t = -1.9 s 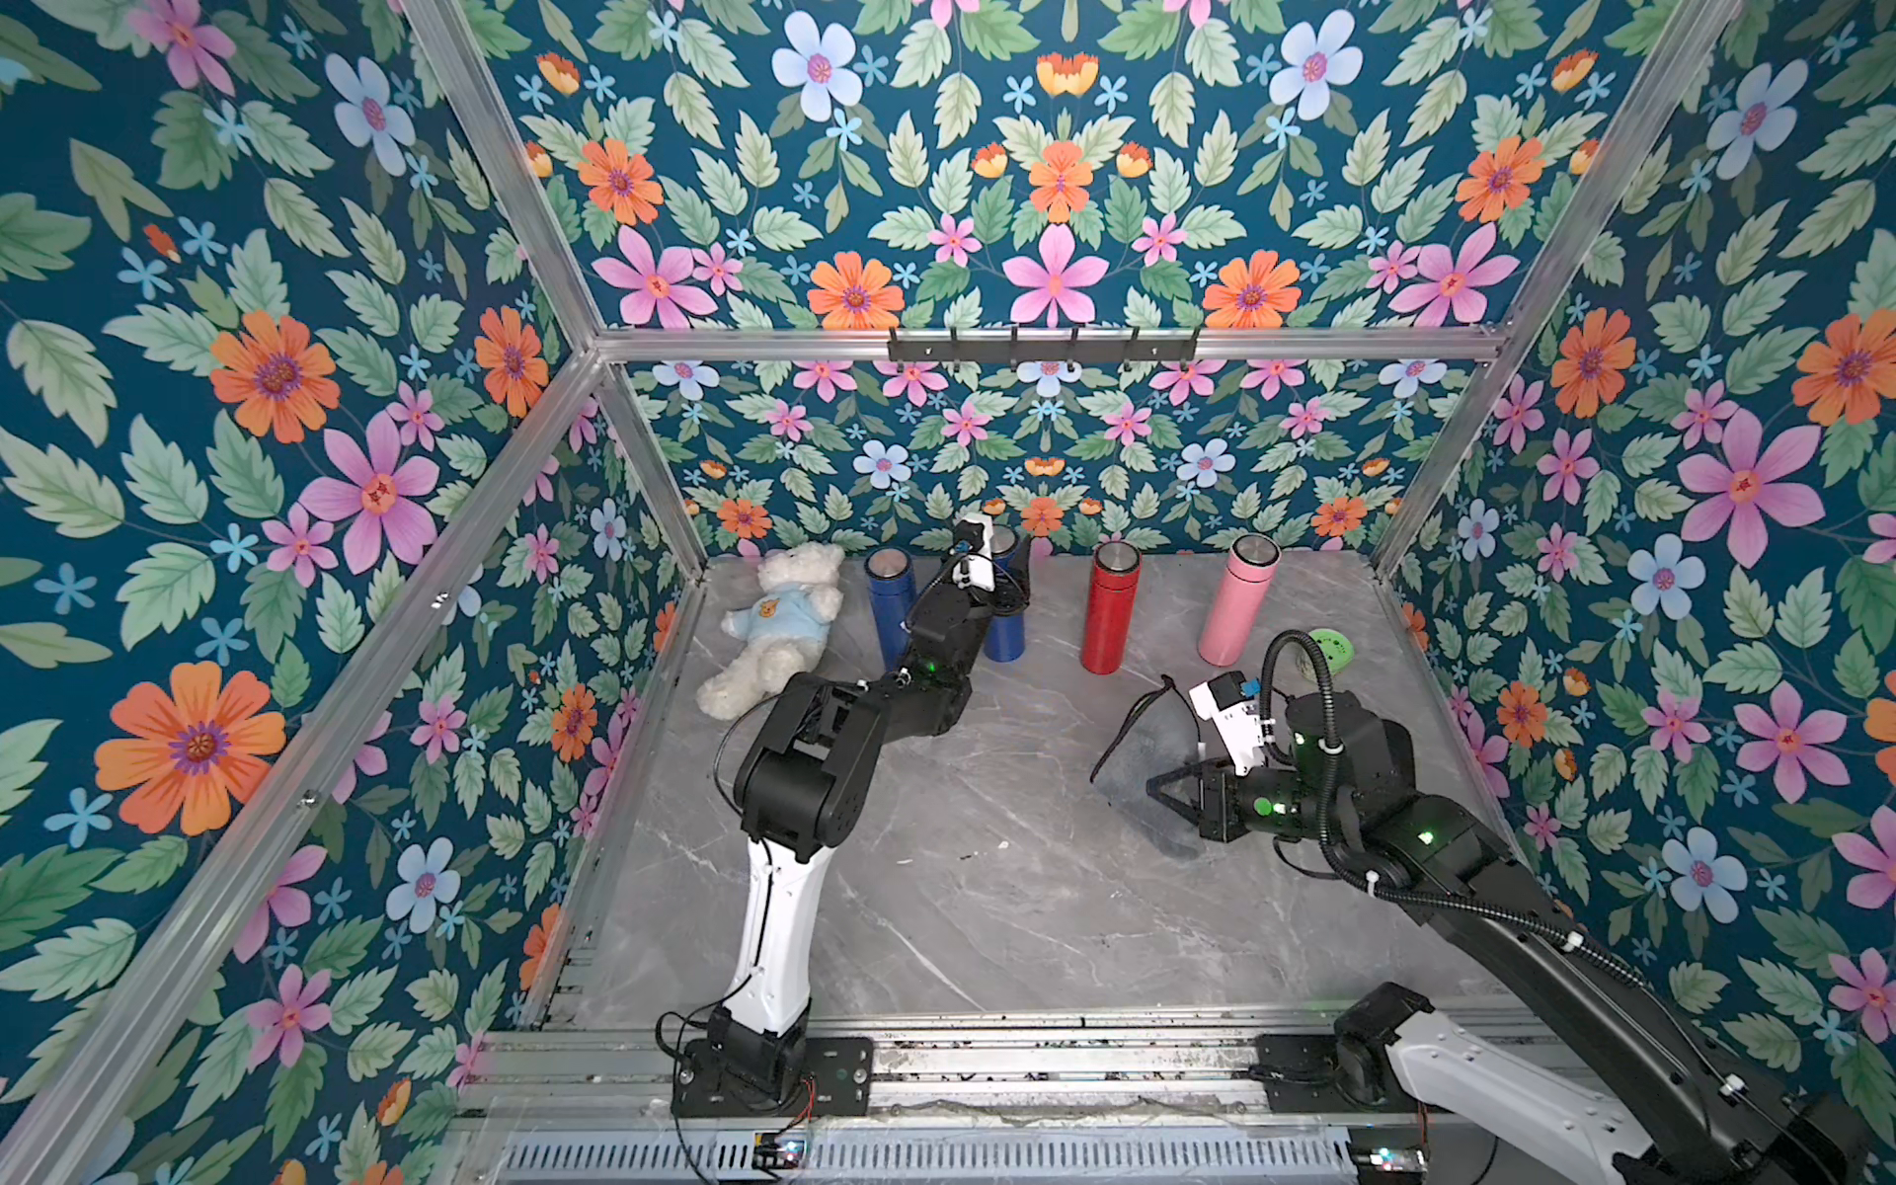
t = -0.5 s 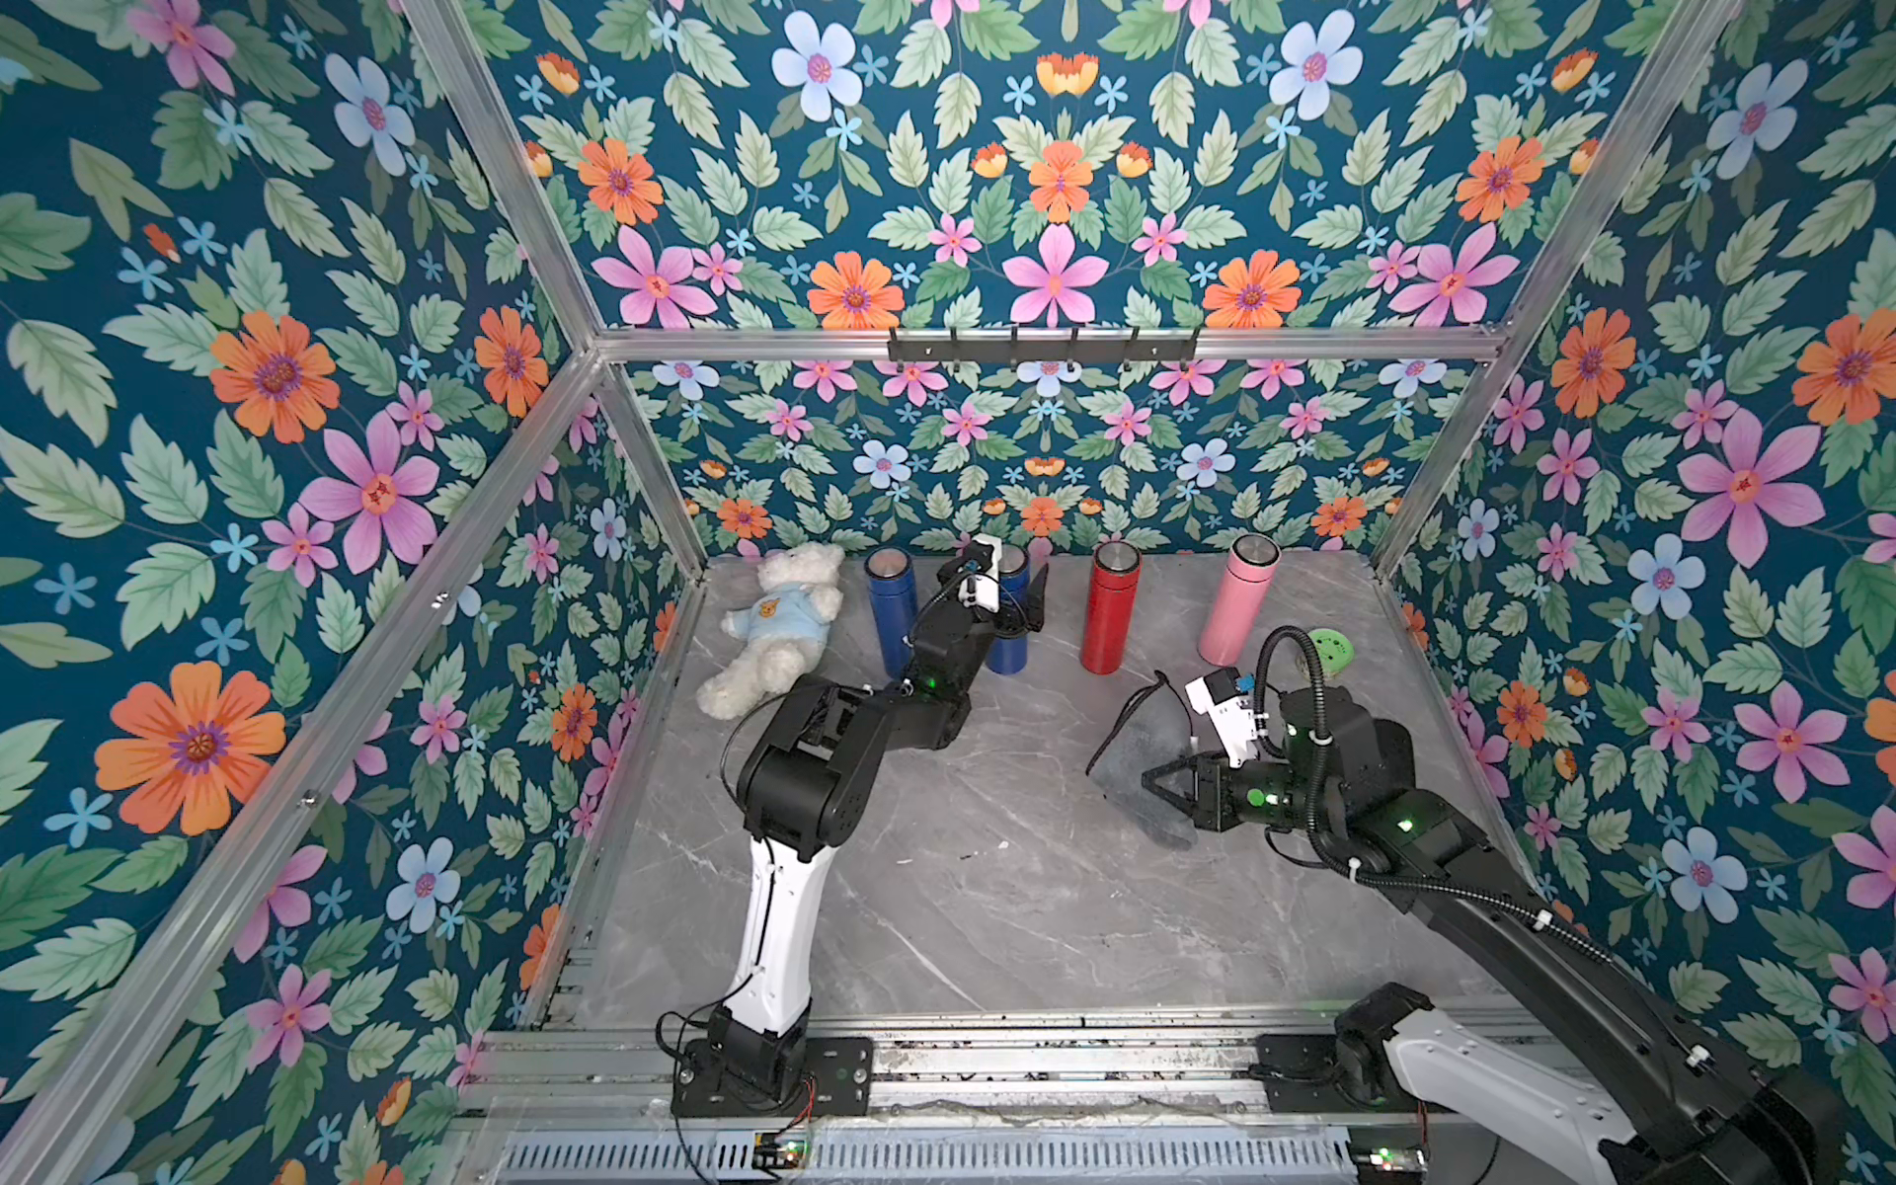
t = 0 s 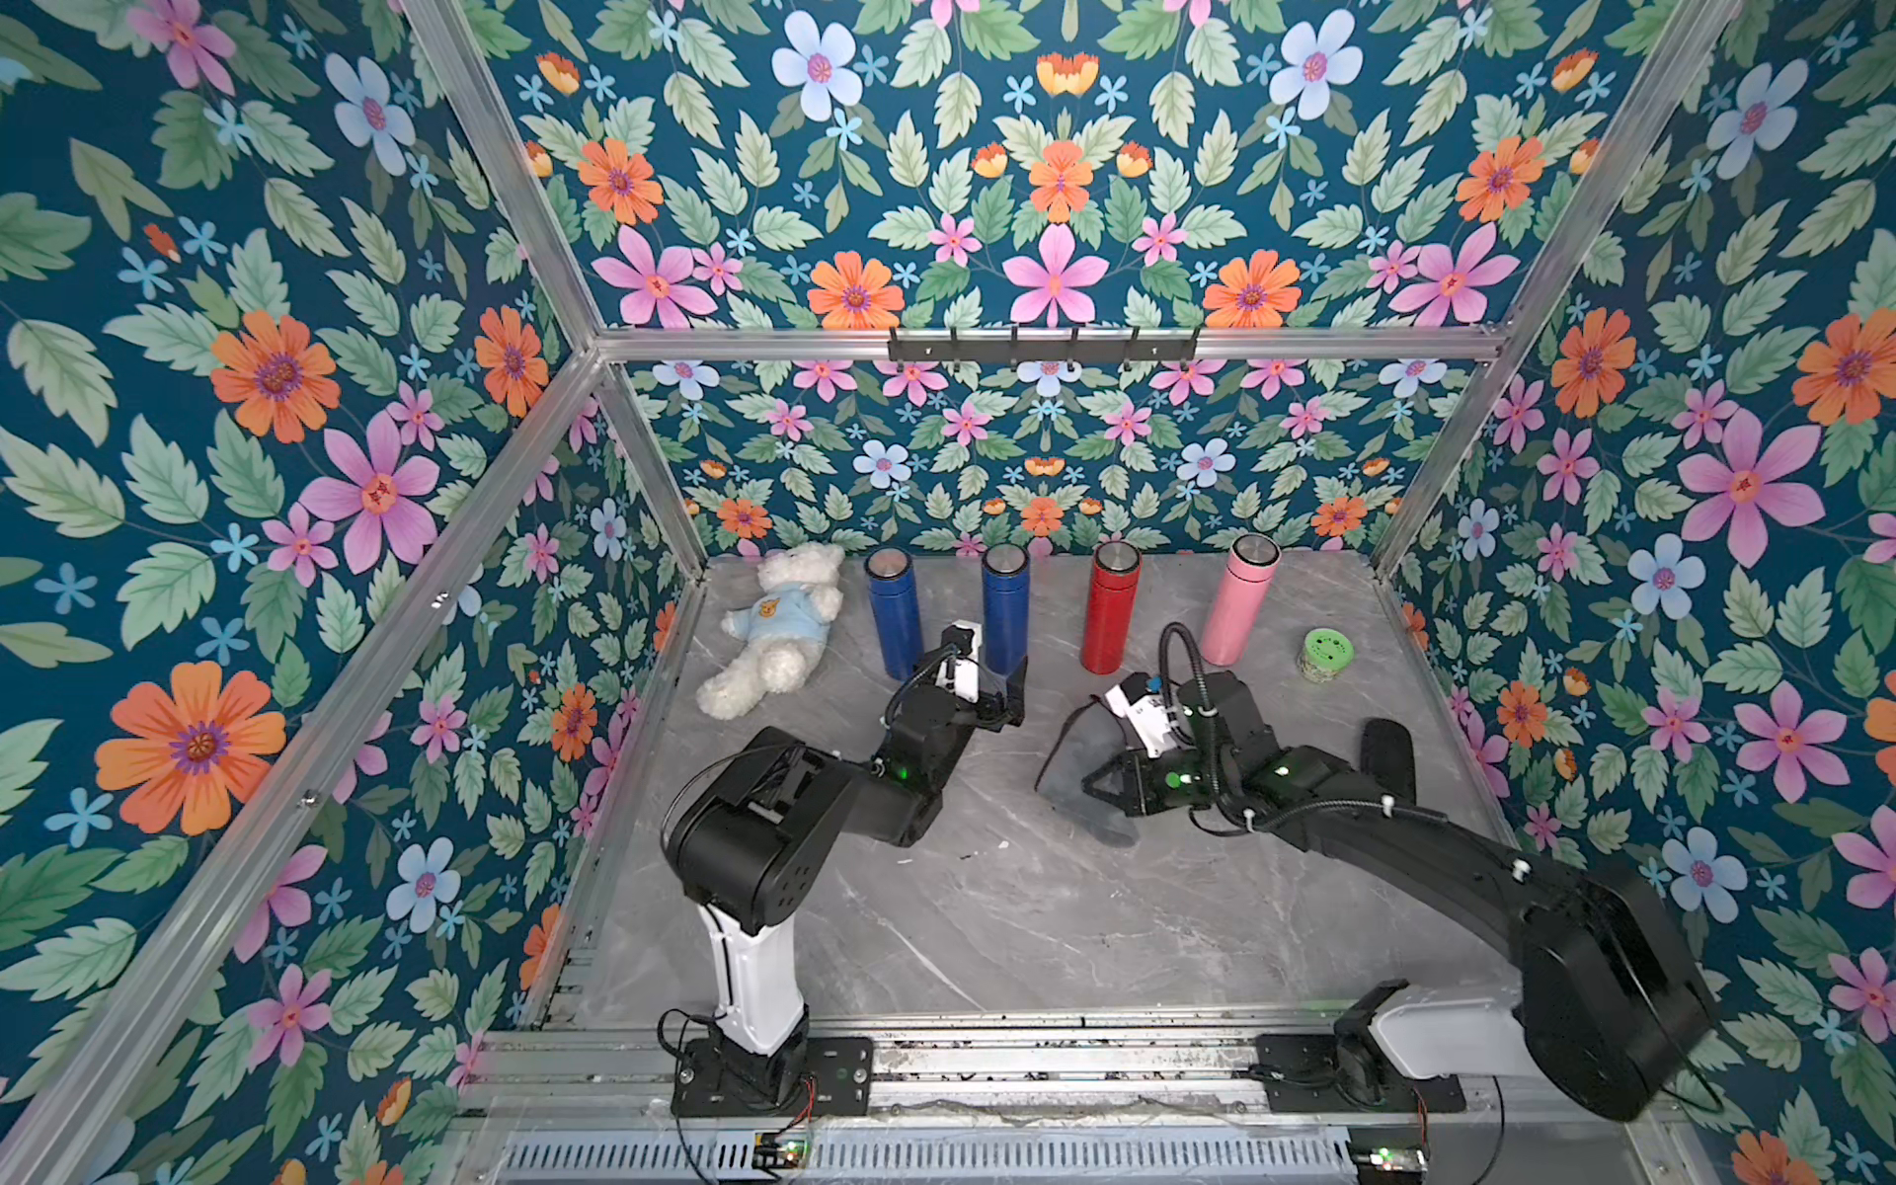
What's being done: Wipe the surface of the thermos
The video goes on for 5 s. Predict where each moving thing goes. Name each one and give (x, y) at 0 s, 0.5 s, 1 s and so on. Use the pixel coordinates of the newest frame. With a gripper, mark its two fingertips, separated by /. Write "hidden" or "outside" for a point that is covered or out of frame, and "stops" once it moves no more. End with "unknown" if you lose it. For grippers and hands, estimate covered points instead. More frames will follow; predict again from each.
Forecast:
gray and green cloth: (1090, 773) (1013, 764) (1052, 806) (1073, 836) (1017, 830) (1066, 838) (1081, 835) (1095, 838) (1086, 823) (1035, 771) (966, 726)
robot's left gripper: (953, 641)/(1018, 656) (903, 657)/(977, 667) (924, 683)/(993, 696) (978, 715)/(1039, 732) (928, 714)/(993, 722) (977, 737)/(1035, 749) (1035, 780)/(1074, 789) (1052, 798)/(1066, 801) (1066, 799)/(1067, 799) (966, 667)/(967, 668) (1000, 648)/(1001, 648)
robot's right gripper: (1084, 785)/(1088, 784) (1003, 778)/(1010, 776) (1029, 804)/(1080, 785) (1054, 803)/(1098, 779) (1016, 790)/(1046, 769) (1067, 808)/(1115, 793) (1083, 814)/(1130, 800) (1089, 806)/(1137, 793) (1100, 804)/(1148, 792) (1147, 800)/(1203, 790) (1146, 752)/(1205, 746)

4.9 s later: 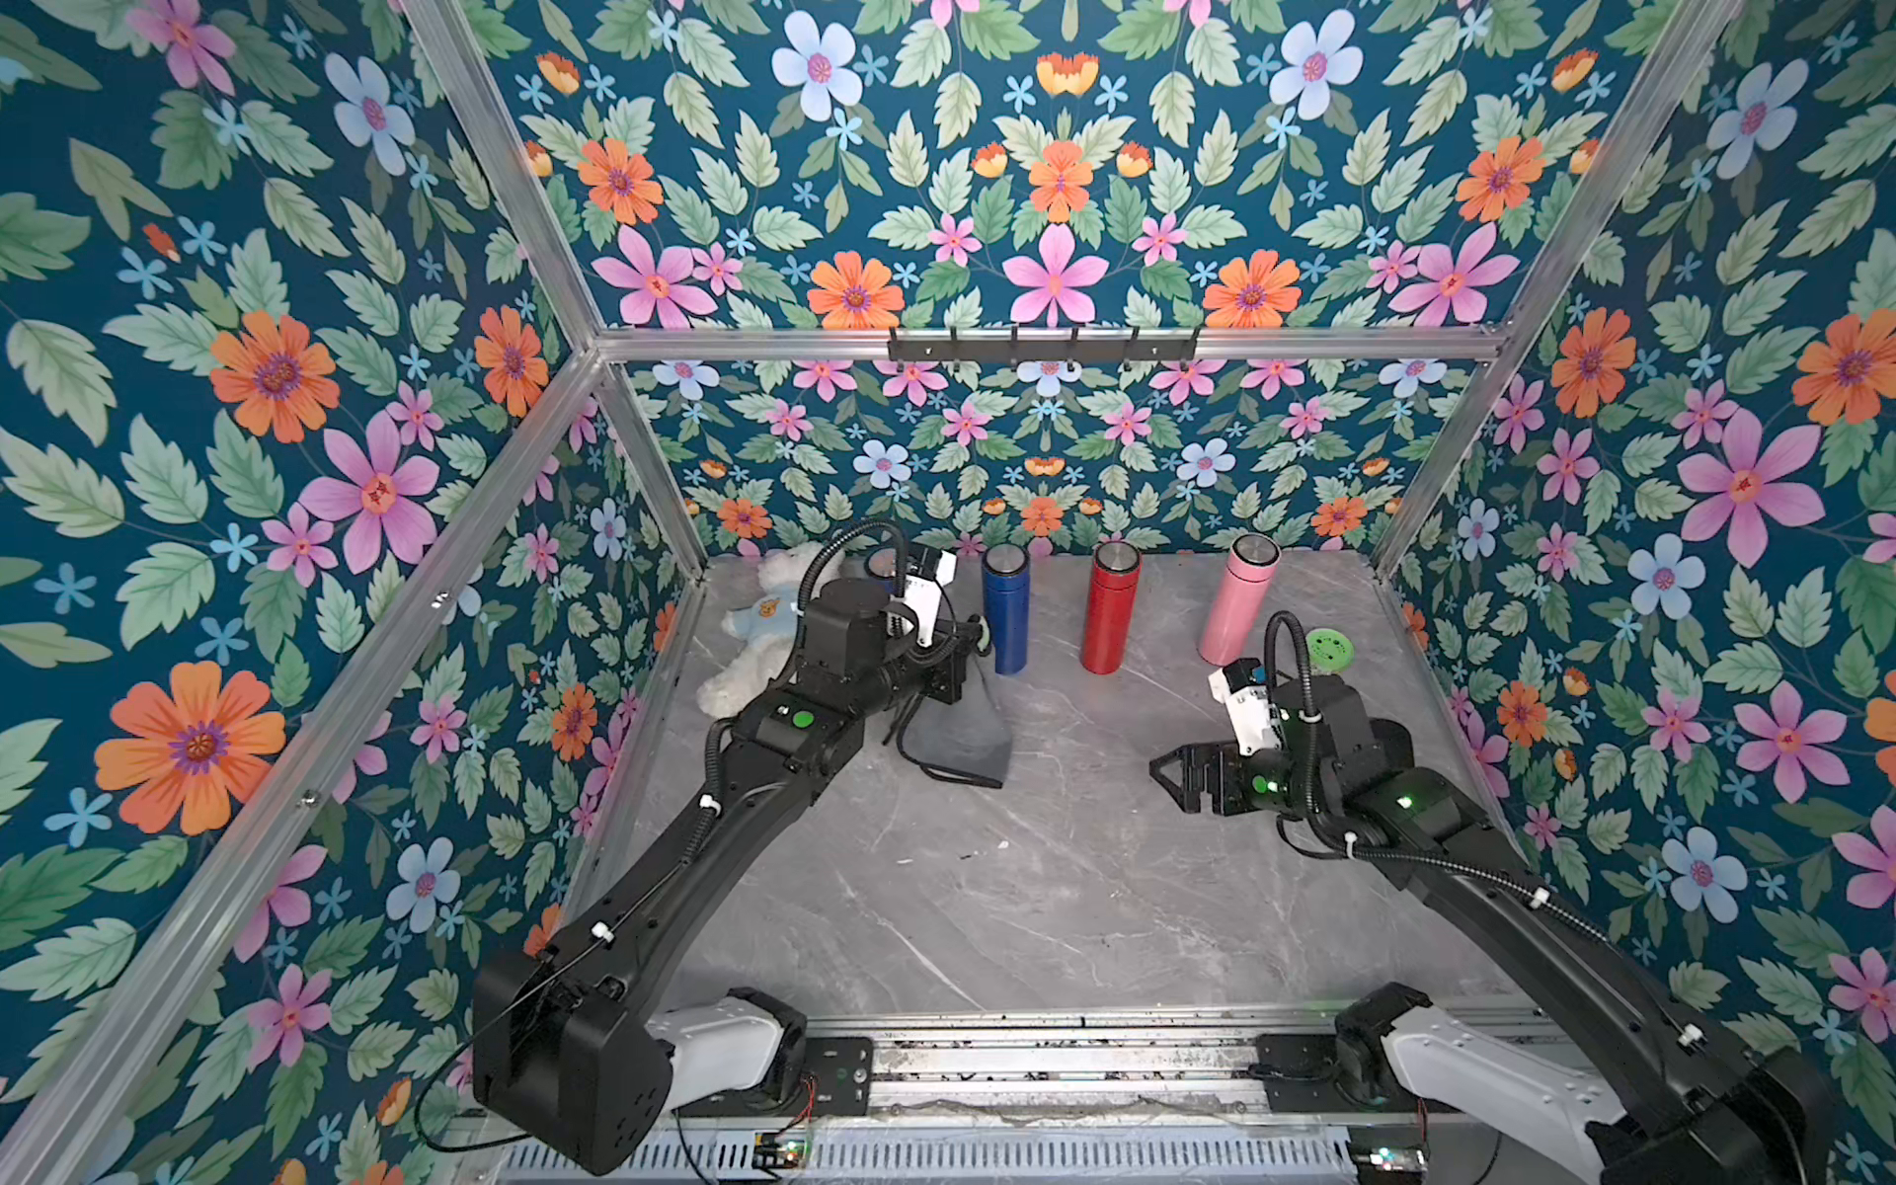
red thermos: (1108, 607) (1108, 607) (1108, 607) (1108, 607) (1110, 607) (1114, 607) (1116, 610) (1131, 629) (1135, 703) (1107, 759) (1091, 781)
gray and green cloth: (954, 717) (1013, 761) (1024, 761) (1032, 766) (1042, 766) (1049, 756) (1027, 772) (1013, 745) (1027, 693) (1041, 719) (1041, 751)
robot's left gripper: (980, 630)/(981, 630) (993, 745)/(994, 746) (975, 758)/(1008, 773) (970, 745)/(1028, 777) (992, 759)/(1046, 789) (1011, 765)/(1038, 780) (1006, 794)/(1010, 796) (994, 762)/(999, 764) (1012, 711)/(1017, 714) (1046, 729)/(1049, 731) (1045, 759)/(1049, 761)
robot's right gripper: (1151, 769)/(1211, 762) (1142, 668)/(1198, 668) (1108, 593)/(1163, 591) (1092, 571)/(1147, 568) (1090, 572)/(1142, 568) (1101, 579)/(1140, 572) (1099, 579)/(1141, 571) (1114, 592)/(1158, 581) (1121, 687)/(1159, 659) (1077, 787)/(1105, 744) (1061, 786)/(1093, 745)

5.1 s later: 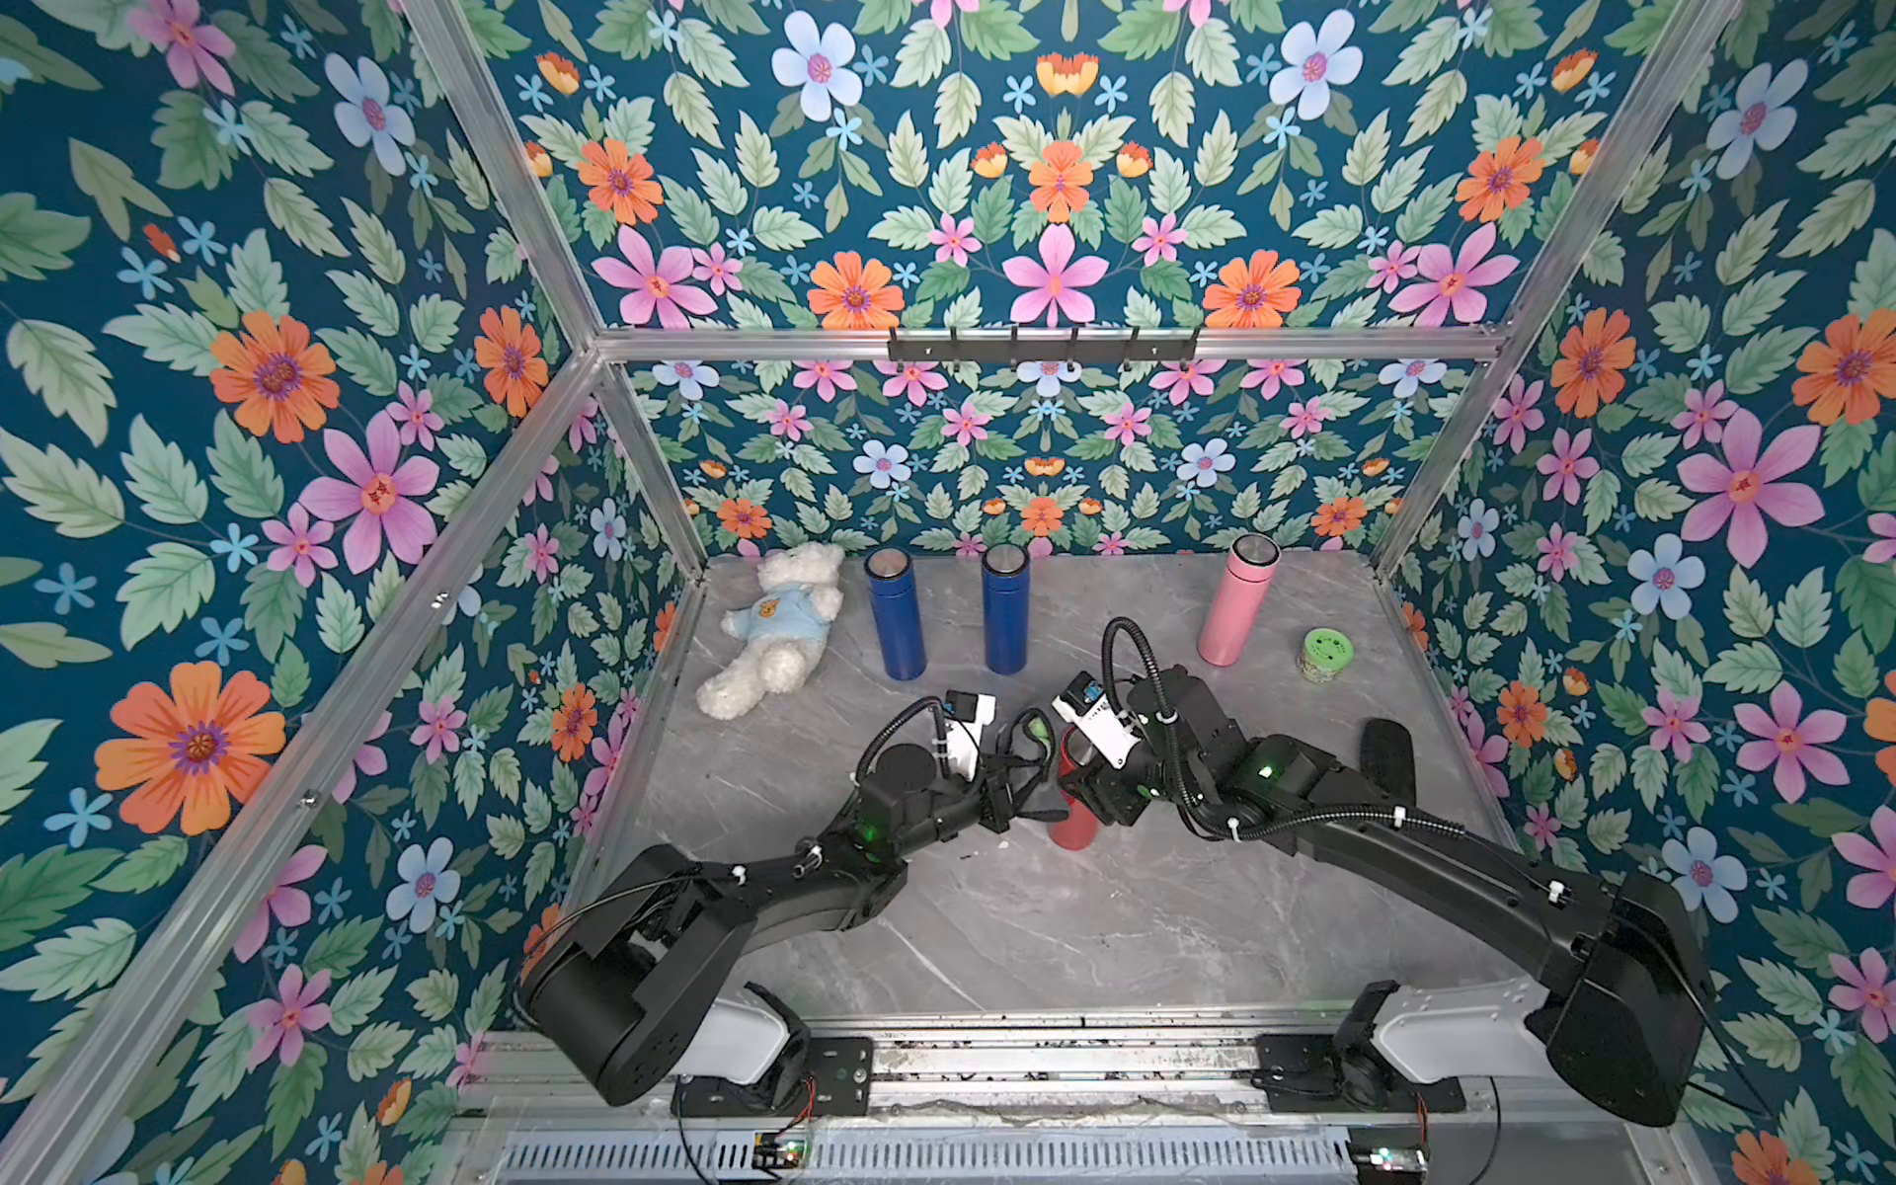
red thermos: (1090, 782) (1099, 788) (1102, 791) (1112, 794) (1120, 796) (1147, 794) (1158, 792) (1158, 793) (1144, 786) (1119, 754) (1101, 749)
gray and green cloth: (1040, 755) (1049, 782) (1066, 744) (1076, 760) (1080, 754) (1093, 788) (1111, 786) (1108, 802) (1085, 791) (1045, 771) (1067, 789)
robot's left gripper: (1046, 764)/(1050, 765) (1057, 793)/(1061, 794) (1082, 745)/(1086, 746) (1089, 785)/(1093, 785) (1098, 765)/(1102, 766) (1105, 803)/(1110, 803) (1125, 797)/(1130, 797) (1114, 829)/(1119, 829) (1088, 798)/(1094, 799) (1049, 822)/(1054, 827) (1095, 784)/(1098, 788)
robot's right gripper: (1061, 784)/(1094, 744) (1072, 785)/(1106, 746) (1082, 792)/(1116, 754) (1090, 796)/(1126, 759) (1102, 800)/(1144, 769) (1125, 771)/(1176, 760) (1134, 772)/(1187, 765) (1137, 770)/(1191, 764) (1125, 764)/(1178, 754) (1094, 709)/(1146, 695) (1071, 735)/(1119, 717)

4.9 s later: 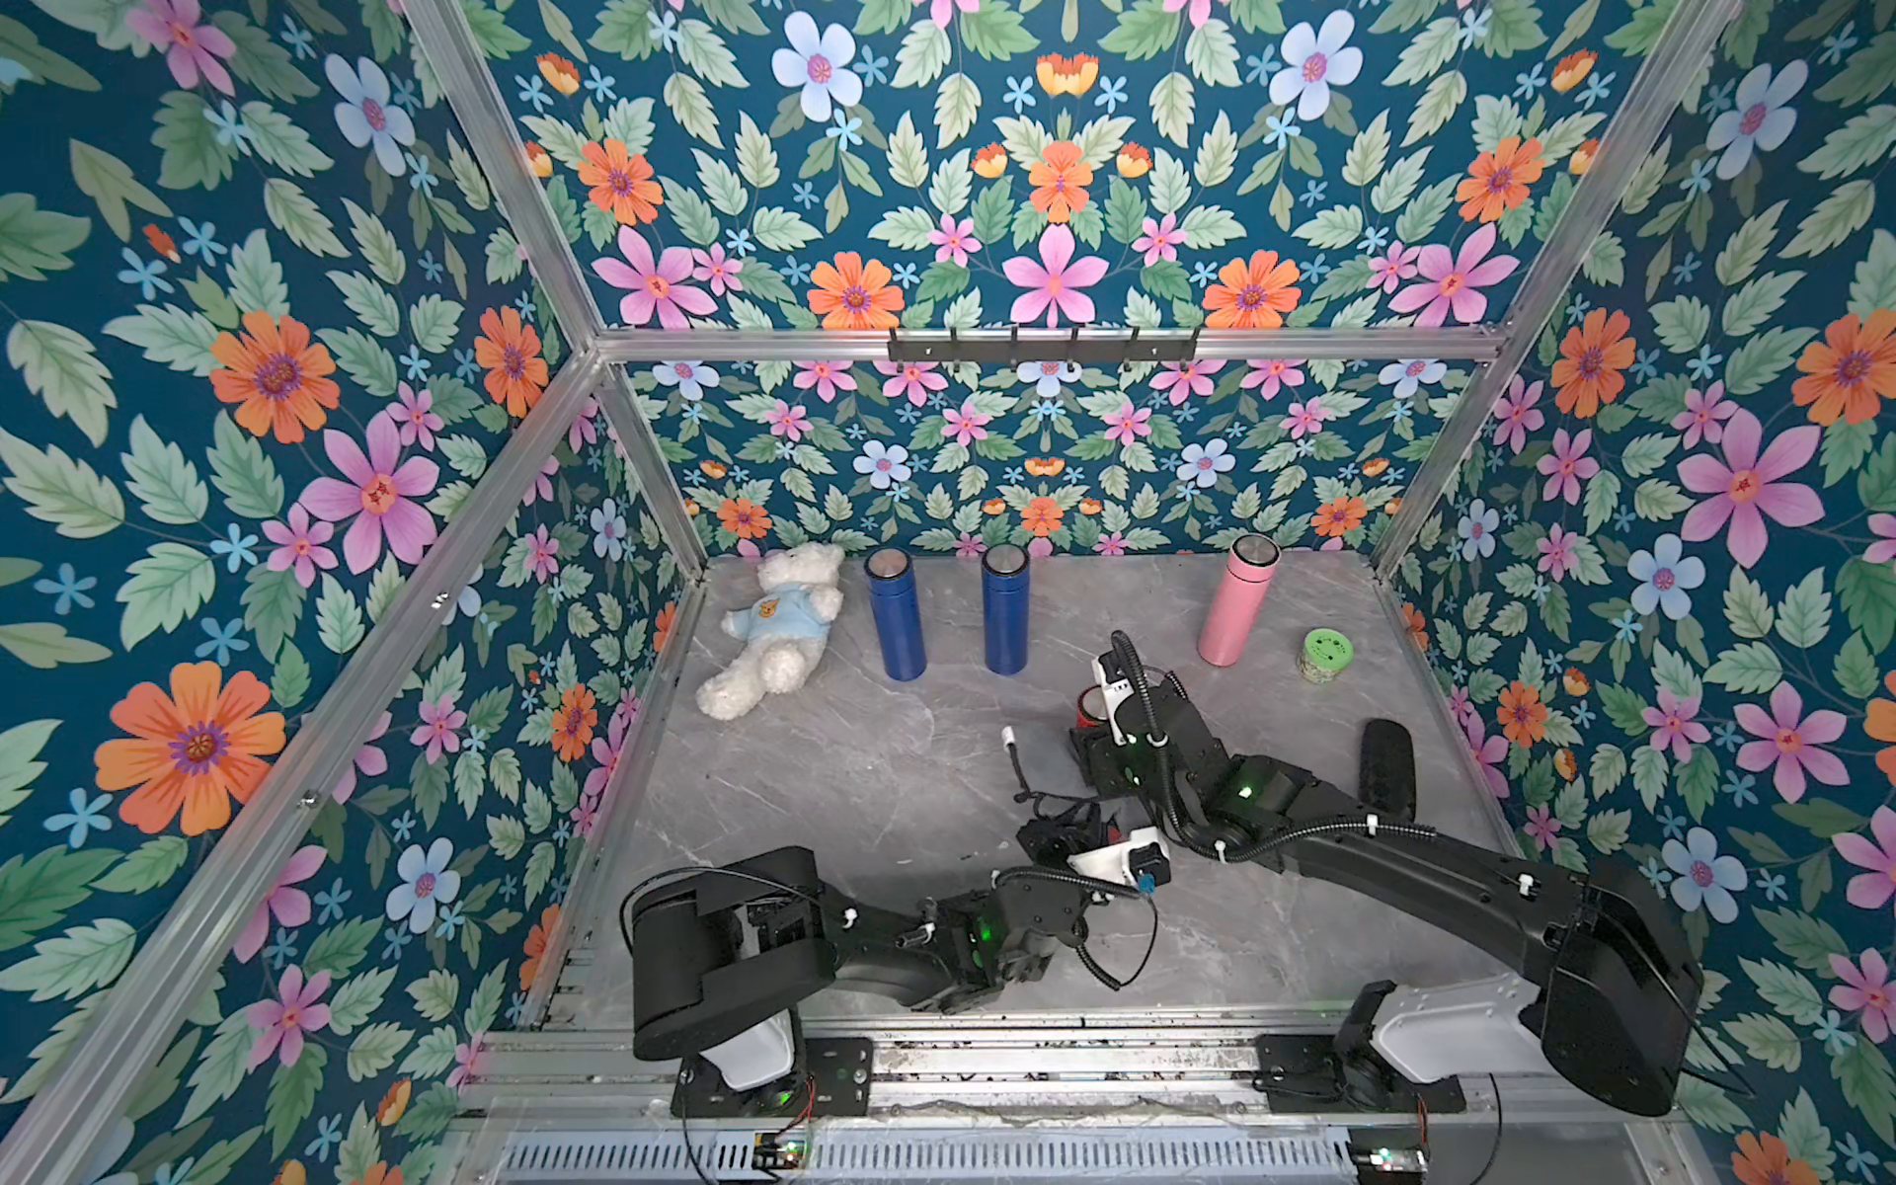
red thermos: (1102, 750) (1098, 746) (1094, 737) (1090, 722) (1093, 714) (1079, 725) (1084, 705) (1099, 708) (1086, 757) (1061, 791) (1056, 805)
gray and green cloth: (1066, 785) (1068, 804) (1072, 804) (1078, 780) (1075, 797) (1083, 759) (1056, 768) (1010, 758) (978, 735) (1025, 729) (1025, 768)
robot's left gripper: (1093, 790)/(1096, 795) (1088, 806)/(1090, 811) (1086, 814)/(1086, 818) (1093, 769)/(1094, 772) (1077, 795)/(1077, 799) (1095, 731)/(1096, 735) (1066, 780)/(1067, 783) (1030, 778)/(1035, 782) (991, 737)/(997, 740) (1042, 732)/(1046, 734) (1036, 795)/(1039, 795)
robot's right gripper: (1073, 733)/(1122, 716) (1071, 736)/(1119, 719) (1070, 734)/(1119, 718) (1063, 718)/(1113, 707) (1065, 717)/(1115, 707) (1052, 702)/(1101, 694) (1048, 695)/(1097, 688) (1069, 709)/(1115, 694) (1073, 756)/(1102, 718) (1056, 799)/(1066, 749) (1048, 811)/(1054, 759)

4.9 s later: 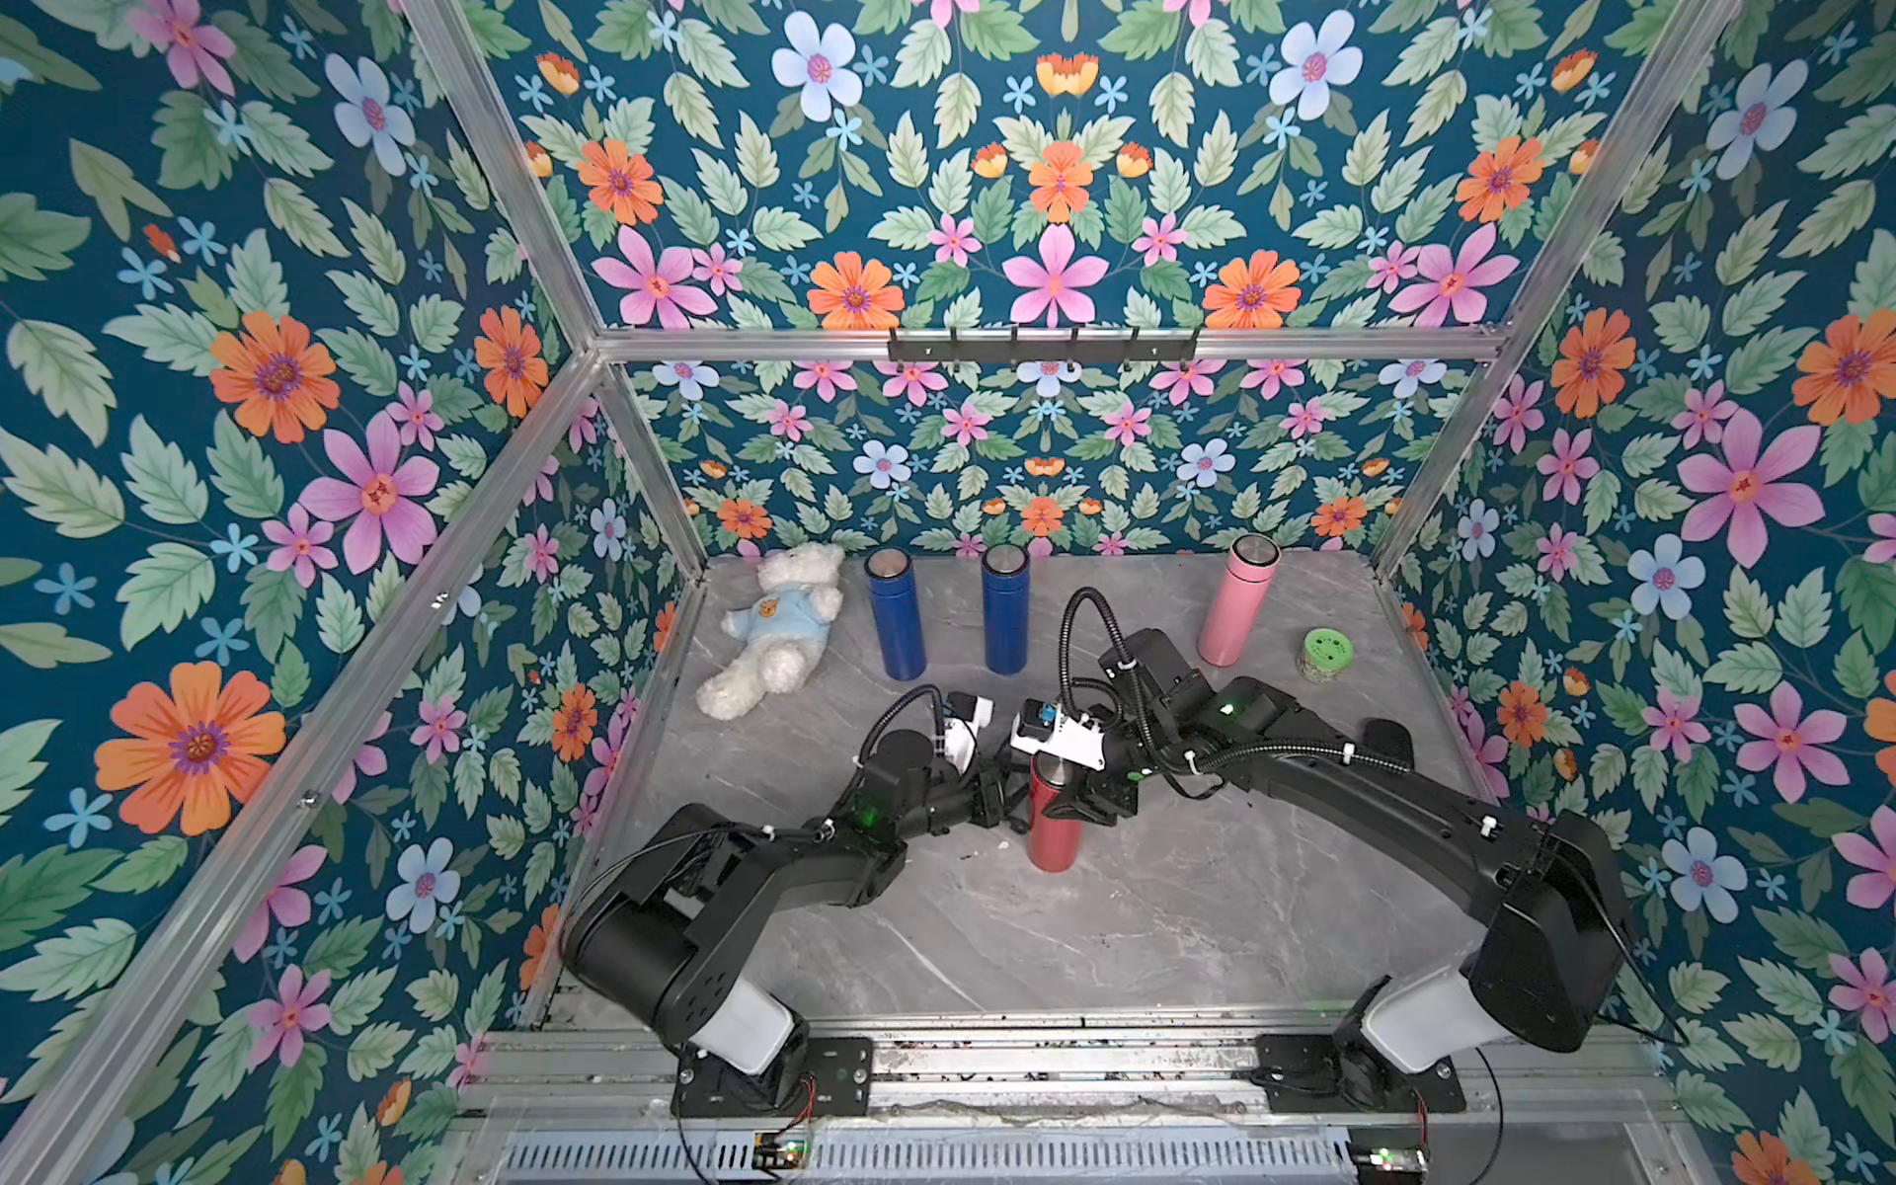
gray and green cloth: (1025, 770) (1025, 759) (1025, 776) (1033, 807) (1027, 800) (997, 749) (997, 718) (1014, 699) (1049, 696) (1074, 717) (1087, 699)
robot's left gripper: (1039, 774)/(1042, 775) (1042, 778)/(1046, 779) (1049, 783)/(1052, 784) (1070, 824)/(1073, 825) (1053, 812)/(1057, 814) (1011, 757)/(1016, 759) (1007, 711)/(1013, 713) (1023, 699)/(1029, 701) (1048, 704)/(1054, 707) (1066, 722)/(1072, 725) (1082, 709)/(1088, 711)
robot's right gripper: (1047, 808)/(1052, 757) (1046, 819)/(1050, 765) (1039, 846)/(1029, 787) (1056, 846)/(1046, 788) (1051, 823)/(1050, 763) (1048, 783)/(1070, 731) (1048, 780)/(1077, 735) (1037, 771)/(1068, 728) (1028, 759)/(1061, 719) (1040, 763)/(1075, 723) (1048, 764)/(1083, 726)

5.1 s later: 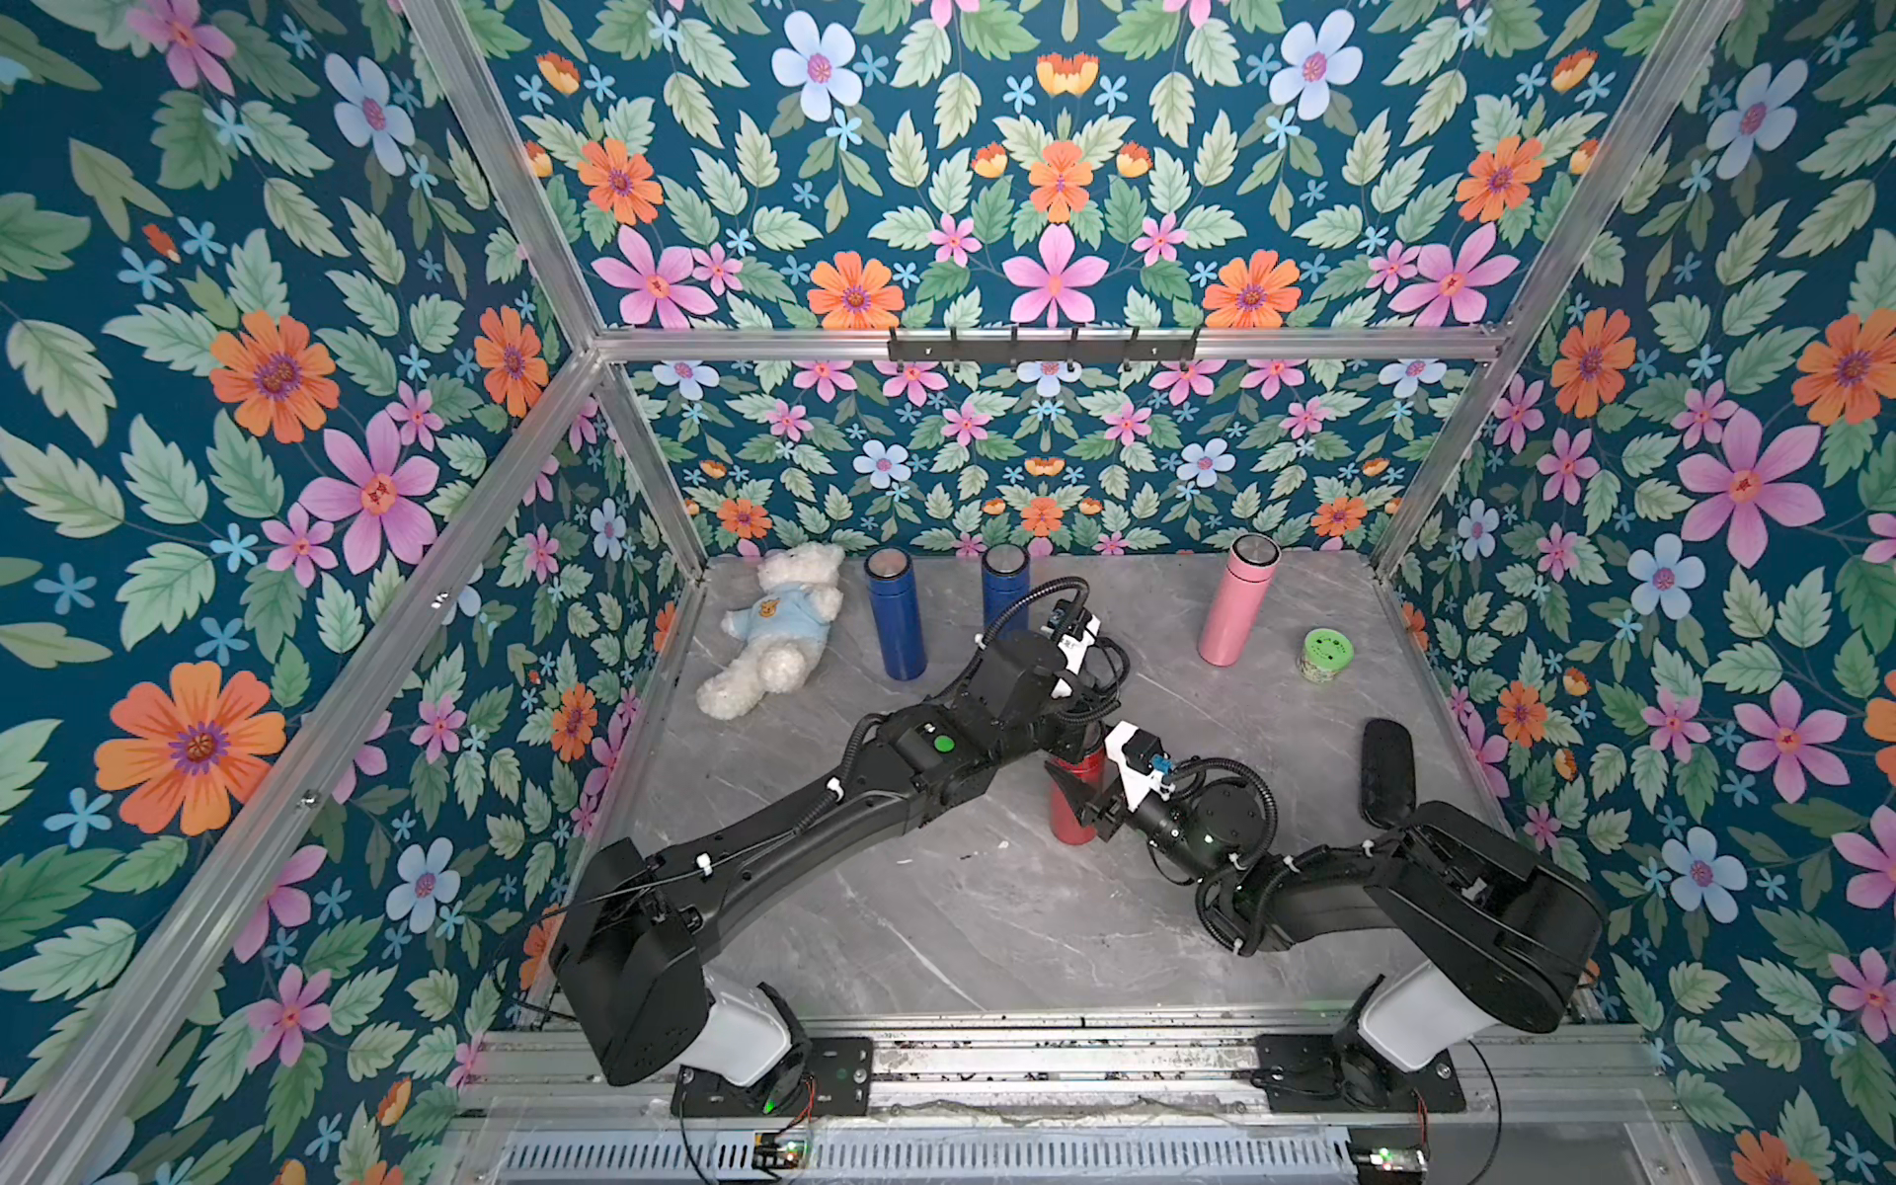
red thermos: (1075, 776) (1076, 776) (1078, 774) (1087, 764) (1120, 727) (1120, 718) (1111, 714) (1096, 714) (1084, 714) (1108, 708) (1058, 723)
gray and green cloth: (1090, 693) (1084, 715) (1095, 704) (1084, 720) (1016, 794) (1029, 809) (1036, 818) stops
robot's left gripper: (1084, 700)/(1090, 703) (1078, 739)/(1084, 742) (1086, 727)/(1093, 730) (1085, 718)/(1090, 721) (1013, 805)/(1018, 808) (1037, 809)/(1041, 813) (1051, 810)/(1055, 815) (1061, 800)/(1065, 805) stops
robot's right gripper: (1048, 764)/(1084, 726) (1049, 764)/(1085, 725) (1056, 758)/(1093, 722) (1059, 763)/(1096, 726) (1108, 687)/(1156, 659) (1117, 664)/(1161, 640) (1101, 677)/(1141, 653) (1090, 669)/(1128, 647) (1066, 661)/(1106, 637) (1093, 664)/(1137, 641) (1032, 682)/(1072, 649)

